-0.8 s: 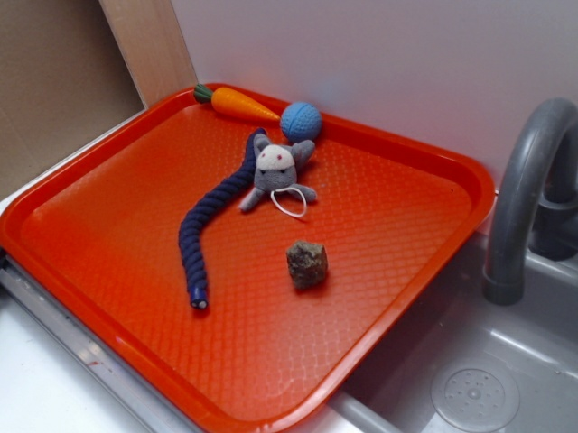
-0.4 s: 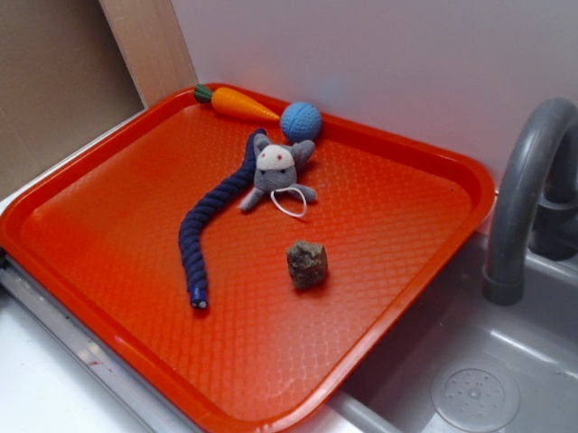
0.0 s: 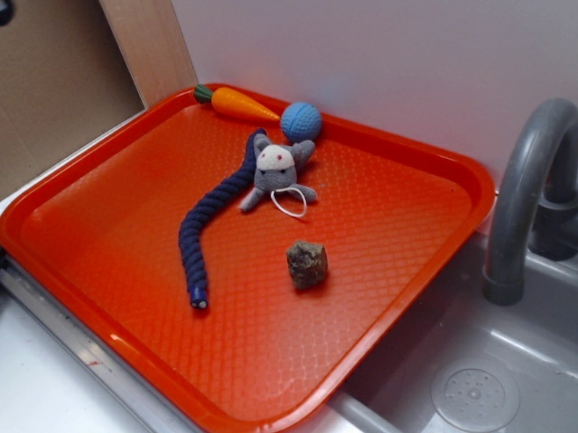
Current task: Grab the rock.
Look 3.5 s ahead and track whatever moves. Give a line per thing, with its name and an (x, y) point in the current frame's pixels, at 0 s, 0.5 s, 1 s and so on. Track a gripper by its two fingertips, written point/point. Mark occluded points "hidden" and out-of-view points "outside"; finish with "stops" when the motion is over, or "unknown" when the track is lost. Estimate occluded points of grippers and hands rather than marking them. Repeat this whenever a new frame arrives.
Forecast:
brown rock: (307, 264) (307, 264) (307, 264) (307, 264) (307, 264) (307, 264) (276, 255) (185, 171)
black robot gripper: outside outside outside (275, 284)/(300, 210) (292, 307)/(312, 232) (313, 325)/(321, 255) (288, 297)/(287, 244) (202, 200)/(194, 158)

